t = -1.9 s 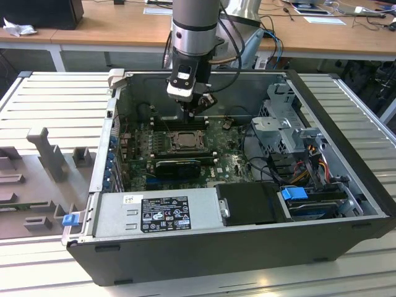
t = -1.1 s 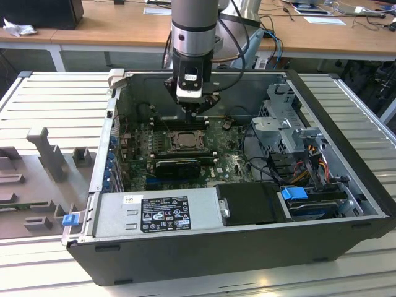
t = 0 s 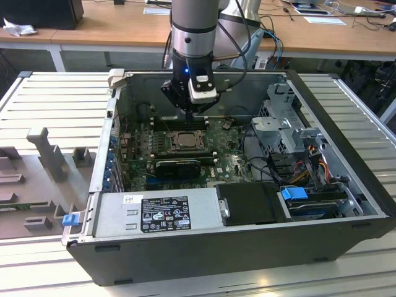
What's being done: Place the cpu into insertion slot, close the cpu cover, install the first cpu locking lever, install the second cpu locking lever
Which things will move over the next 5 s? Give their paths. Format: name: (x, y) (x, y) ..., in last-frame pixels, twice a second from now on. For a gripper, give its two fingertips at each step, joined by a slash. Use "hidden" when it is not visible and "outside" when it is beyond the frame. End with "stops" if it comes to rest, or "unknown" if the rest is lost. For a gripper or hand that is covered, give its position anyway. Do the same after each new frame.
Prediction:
first metal CPU locking lever: (166, 126) (166, 126) (166, 126) (166, 126) (166, 126) (167, 125) (167, 125) (167, 125) (167, 125) (174, 125) (183, 126)
gripper: (190, 123)/(189, 123) (189, 123)/(189, 123) (188, 123)/(188, 123) (187, 124)/(187, 124) (172, 124)/(172, 124) (161, 124)/(160, 124) (155, 123)/(155, 123) (155, 119)/(154, 119) (157, 117)/(156, 117) (167, 117)/(167, 117) (178, 118)/(178, 118)

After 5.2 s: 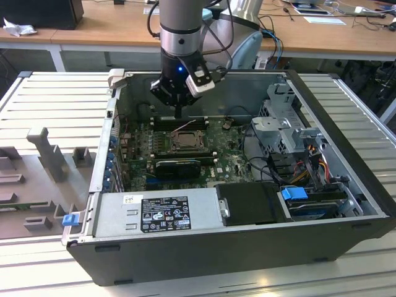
gripper: (178, 117)/(178, 117) (178, 118)/(178, 118) (178, 118)/(178, 118) (178, 118)/(178, 118) (179, 118)/(179, 118) (181, 120)/(181, 120) (186, 121)/(185, 122) (187, 122)/(187, 122) (189, 124)/(189, 124) (191, 127)/(191, 127) (192, 128)/(192, 128)

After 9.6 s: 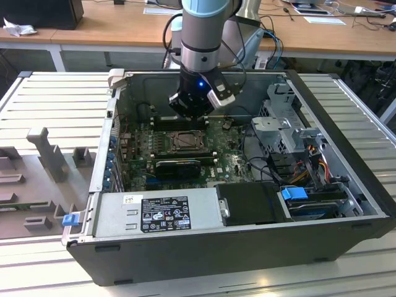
gripper: (193, 127)/(193, 127) (193, 129)/(193, 129) (193, 129)/(193, 129) (194, 123)/(194, 123) (194, 128)/(194, 128) (194, 130)/(194, 130) (194, 130)/(194, 130) (193, 135)/(193, 135) (193, 140)/(193, 140) (191, 142)/(191, 142) (188, 142)/(188, 142)

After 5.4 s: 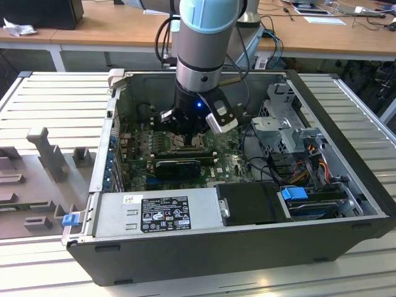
gripper: (187, 144)/(187, 144) (185, 144)/(185, 144) (181, 145)/(181, 145) (178, 147)/(178, 147) (175, 151)/(175, 151) (172, 153)/(172, 153) (172, 153)/(171, 153) (170, 153)/(169, 153) (168, 154)/(168, 154) (168, 153)/(168, 153) (168, 149)/(168, 149)

